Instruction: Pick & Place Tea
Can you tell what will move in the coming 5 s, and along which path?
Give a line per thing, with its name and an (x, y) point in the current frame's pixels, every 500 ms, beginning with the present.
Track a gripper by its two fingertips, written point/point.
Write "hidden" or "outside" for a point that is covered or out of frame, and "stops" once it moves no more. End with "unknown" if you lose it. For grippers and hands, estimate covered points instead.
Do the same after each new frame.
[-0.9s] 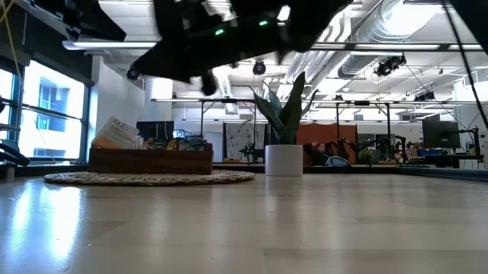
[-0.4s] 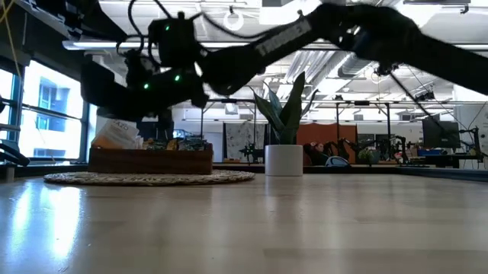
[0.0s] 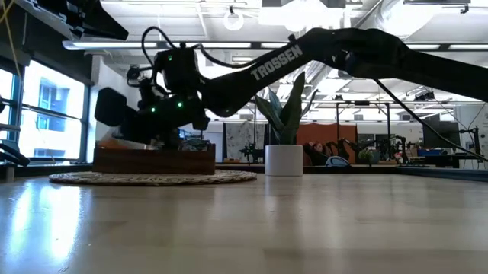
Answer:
white Tazo tea packet: (119, 146) (129, 148) stops
robot's left gripper: (129, 38)/(130, 35) (128, 39)/(129, 36) (124, 31)/(124, 27) (100, 18)/(98, 12) (124, 37)/(122, 31) (125, 54)/(123, 49) (124, 58)/(122, 53) stops
robot's right gripper: (116, 134)/(116, 134) (104, 114)/(104, 114) (128, 38)/(128, 38) (183, 7)/(183, 7) outside (360, 16)/(360, 17) (379, 28)/(378, 28) (380, 40)/(379, 40) (374, 76)/(374, 76) stops

